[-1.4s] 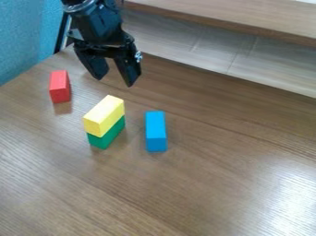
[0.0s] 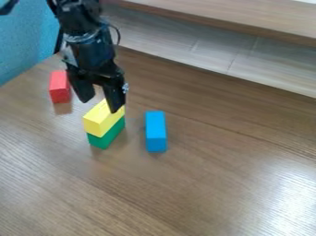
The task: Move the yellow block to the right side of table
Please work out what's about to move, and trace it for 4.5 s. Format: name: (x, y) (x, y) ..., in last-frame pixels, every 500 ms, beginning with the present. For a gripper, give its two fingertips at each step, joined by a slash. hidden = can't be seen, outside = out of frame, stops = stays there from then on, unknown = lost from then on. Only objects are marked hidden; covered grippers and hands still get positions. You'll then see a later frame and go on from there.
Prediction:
yellow block: (104, 116) (103, 116) (105, 116) (143, 105) (173, 112) (196, 126) (205, 130) stops
black robot gripper: (85, 101)/(114, 112) (89, 113)/(113, 122) (94, 120)/(115, 128) (131, 110)/(152, 118) (161, 117)/(181, 126) (185, 130)/(204, 140) (194, 133)/(212, 144) (193, 132)/(217, 147) (173, 123)/(200, 139) (153, 115)/(182, 130)

